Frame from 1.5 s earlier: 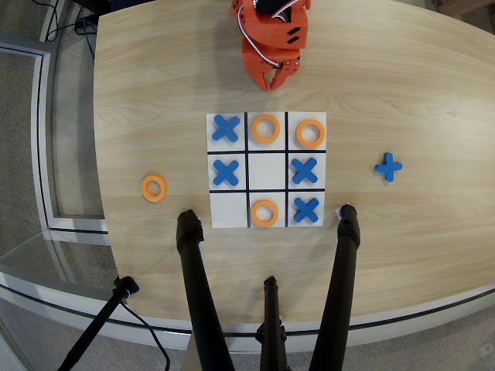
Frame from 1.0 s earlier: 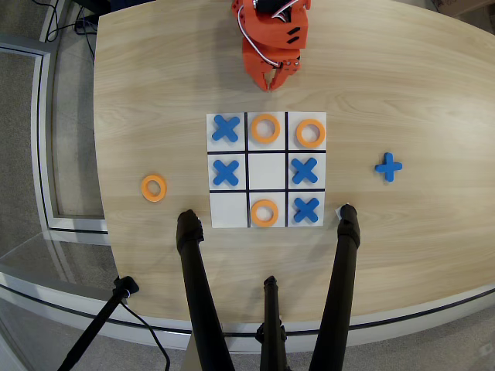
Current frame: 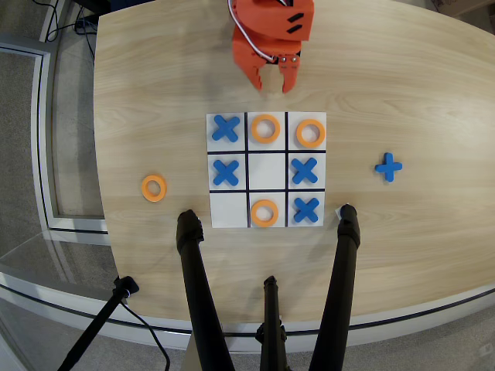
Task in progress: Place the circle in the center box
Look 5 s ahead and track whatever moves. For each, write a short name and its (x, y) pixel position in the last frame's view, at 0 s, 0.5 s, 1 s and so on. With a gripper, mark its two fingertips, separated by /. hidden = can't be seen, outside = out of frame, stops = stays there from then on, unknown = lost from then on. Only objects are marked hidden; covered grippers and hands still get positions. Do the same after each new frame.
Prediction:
gripper: (262, 87)/(280, 90) (234, 155)/(264, 168) (192, 199)/(218, 217) (161, 208)/(184, 225) (161, 195)/(183, 211) (152, 193)/(173, 209) (155, 183)/(177, 197) (171, 176)/(194, 189) (157, 197)/(178, 211) (158, 177)/(180, 191) (170, 182)/(190, 194)

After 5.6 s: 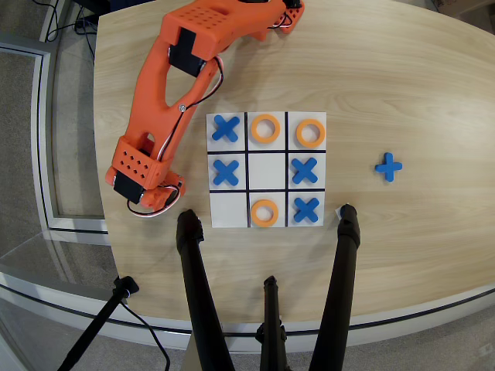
gripper: (172, 170)/(185, 177) (170, 170)/(172, 171) (169, 169)/(172, 171) (185, 173)/(188, 175) (256, 161)/(260, 162) (283, 158)/(287, 158) (274, 166)/(277, 166) (274, 166)/(277, 166) (276, 167)/(279, 168) (276, 169)/(283, 170) (253, 178)/(265, 181)

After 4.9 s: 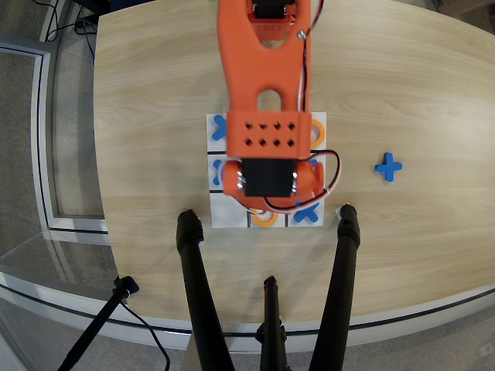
gripper: (260, 181)/(271, 184) (255, 132)/(274, 135) (261, 107)/(278, 109) (264, 93)/(279, 93) (260, 92)/(262, 92) (245, 84)/(246, 84) (208, 61)/(208, 61) (194, 14)/(194, 14) stops

